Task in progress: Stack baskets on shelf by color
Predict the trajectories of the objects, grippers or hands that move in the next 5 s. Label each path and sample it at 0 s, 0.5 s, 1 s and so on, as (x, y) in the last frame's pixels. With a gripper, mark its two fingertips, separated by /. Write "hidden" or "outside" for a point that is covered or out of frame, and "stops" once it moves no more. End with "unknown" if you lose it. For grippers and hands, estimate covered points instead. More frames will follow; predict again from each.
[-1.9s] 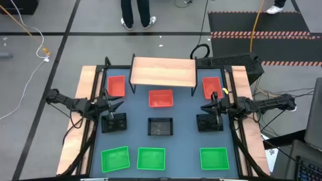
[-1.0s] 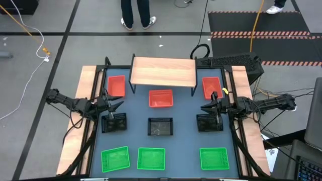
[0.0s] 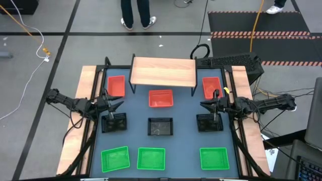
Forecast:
robot's left gripper: (123, 97)/(124, 102) (123, 97)/(124, 102) (120, 94)/(122, 99) (119, 91)/(121, 95) (116, 88)/(118, 92) (114, 80)/(117, 83) (115, 79)/(121, 86) (121, 87)/(125, 95) stops
robot's right gripper: (200, 105)/(200, 104) (200, 105)/(200, 104) (201, 99)/(201, 98) (203, 91)/(204, 90) (206, 87)/(206, 86) (198, 102)/(198, 101) stops

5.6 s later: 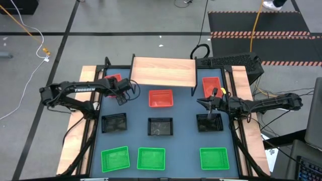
red plastic basket: (114, 86) (123, 78) (132, 71) (141, 63) (141, 68) stops
robot's left gripper: (118, 88)/(122, 94) (119, 89)/(120, 89) (125, 72)/(125, 72) (145, 73)/(145, 73) (146, 79)/(146, 80) (148, 77)/(149, 81) (154, 70)/(156, 75) (155, 77)/(156, 81) (154, 73)/(156, 78) (156, 83)/(157, 88) (155, 98)/(156, 102)
robot's right gripper: (197, 102)/(197, 101) (197, 102)/(197, 101) (197, 100)/(198, 99) (198, 98)/(198, 97) (198, 97)/(199, 96) (197, 99)/(198, 98) (199, 96)/(199, 95) (197, 102)/(197, 101) (198, 97)/(199, 96) (194, 95)/(195, 94) (192, 92)/(192, 91)

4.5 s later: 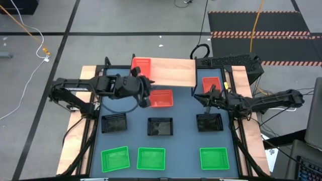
black plastic basket: (114, 123) (114, 123) (114, 123) (114, 123) (114, 123) (114, 123) (114, 123) (115, 123) (114, 115) (117, 114) (120, 114)
robot's left gripper: (156, 83)/(157, 88) (155, 98)/(156, 102) (156, 106)/(156, 110) (152, 113)/(151, 117) (141, 120)/(140, 124) (131, 117)/(133, 120) (125, 117)/(129, 119) (125, 117)/(128, 119) (126, 118)/(126, 118) (128, 121)/(128, 121) (128, 123)/(129, 125)
robot's right gripper: (194, 95)/(195, 94) (192, 92)/(192, 91) (184, 97)/(185, 96) (182, 109)/(182, 108) (181, 111)/(181, 109) (181, 109)/(182, 107) stops

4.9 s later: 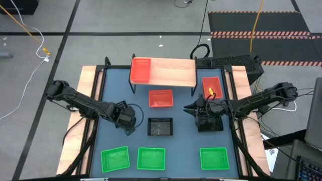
black plastic basket: (120, 114) (120, 113) (120, 113) (120, 112) (120, 111) (120, 111) (119, 109) (118, 108) (121, 105) (125, 102) (136, 95)
robot's left gripper: (128, 122)/(129, 123) (127, 125)/(129, 130) (128, 124)/(130, 128) (124, 120)/(126, 124) (125, 121)/(127, 125) (123, 119)/(125, 124) (124, 123)/(124, 123) (122, 118)/(122, 118) (115, 115)/(116, 116) (118, 112)/(118, 112) (129, 112)/(129, 112)

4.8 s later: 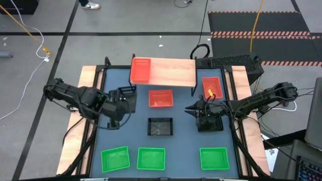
black plastic basket: (127, 100) (149, 89) (164, 77) (165, 71) (164, 71) (165, 71) (165, 71) (166, 69) (166, 68) stops
robot's left gripper: (124, 112)/(124, 112) (142, 104)/(142, 104) (167, 86)/(167, 86) (162, 83)/(162, 83) (162, 81)/(162, 82) (162, 78)/(162, 82) (162, 76)/(163, 80) (164, 75)/(165, 80) (164, 79)/(165, 84) (165, 78)/(164, 82) (163, 73)/(163, 76)

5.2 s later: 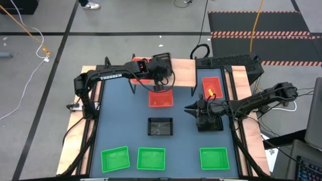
robot's left gripper: (164, 75)/(164, 75) (162, 79)/(162, 80) (163, 80)/(163, 83) (155, 90)/(155, 95) (134, 127)/(134, 133) (119, 148)/(124, 150) (120, 154)/(125, 154) (126, 152)/(130, 152) (127, 158)/(131, 158) stops

